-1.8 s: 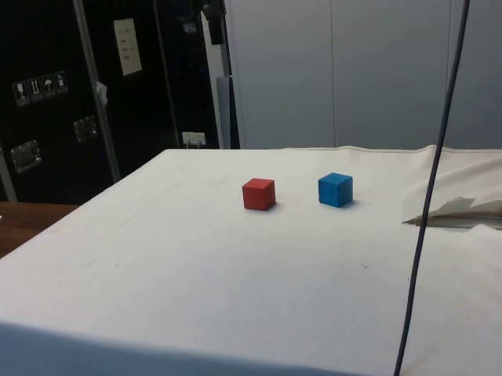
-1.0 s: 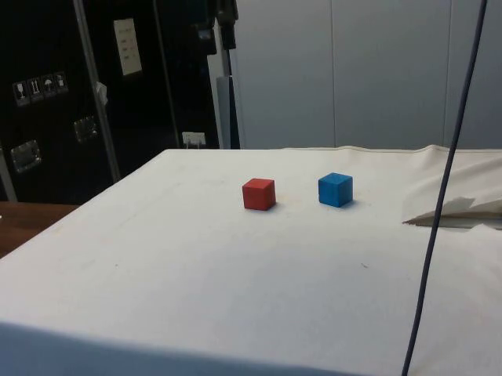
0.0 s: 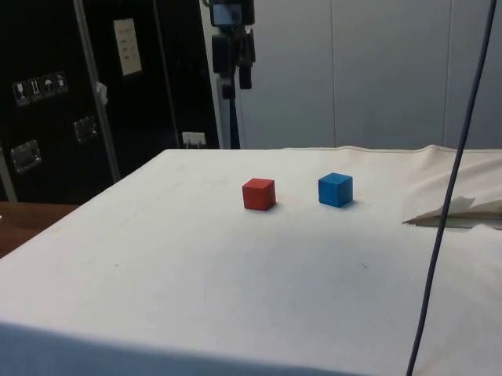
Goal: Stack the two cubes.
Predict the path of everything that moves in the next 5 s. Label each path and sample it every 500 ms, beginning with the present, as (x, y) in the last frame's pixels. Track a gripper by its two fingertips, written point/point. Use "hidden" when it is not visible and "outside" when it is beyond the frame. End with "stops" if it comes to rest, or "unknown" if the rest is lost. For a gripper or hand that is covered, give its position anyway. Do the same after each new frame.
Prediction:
red cube: (259, 194) (259, 194) (259, 194) (259, 194) (259, 194) (259, 194) (260, 192) (259, 188) (258, 170) (260, 159) (263, 151)
robot gripper: (228, 98)/(246, 88) (232, 117)/(249, 107) (239, 143)/(255, 128) (246, 165)/(260, 148) (249, 179)/(263, 161) (252, 190)/(266, 172) (256, 195)/(265, 180) (255, 192)/(263, 178) (253, 173)/(263, 160) (255, 161)/(265, 149) (258, 153)/(268, 141)

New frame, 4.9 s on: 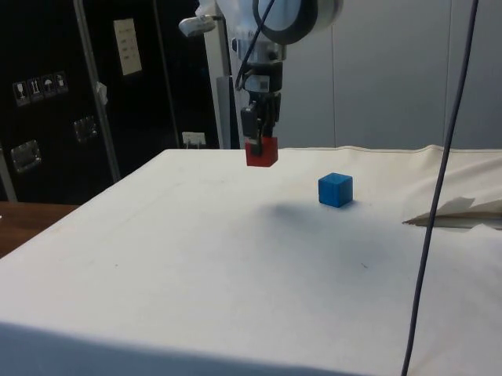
red cube: (262, 152) (268, 145) (274, 138) (283, 132) (298, 128) (312, 128) (324, 134) (332, 143) (334, 149) (335, 153) (336, 157)
robot gripper: (256, 154)/(267, 143) (263, 147)/(273, 136) (269, 140)/(280, 129) (279, 134)/(289, 124) (294, 129)/(303, 119) (309, 128)/(317, 119) (321, 135)/(329, 124) (330, 145)/(336, 133) (331, 152)/(337, 139) (332, 155)/(338, 143) (334, 158)/(340, 146)

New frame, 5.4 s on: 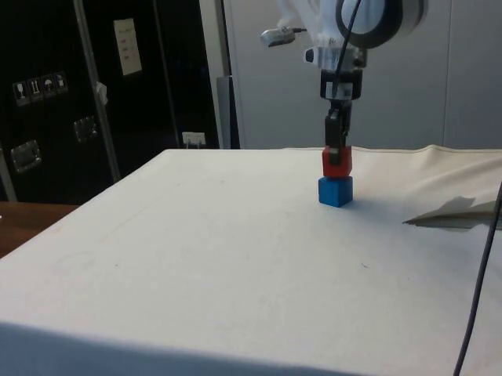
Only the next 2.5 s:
robot gripper: (334, 164)/(340, 151) (333, 167)/(341, 154) (333, 167)/(341, 154) (331, 165)/(342, 152) (328, 160)/(341, 147) (326, 146)/(339, 135)

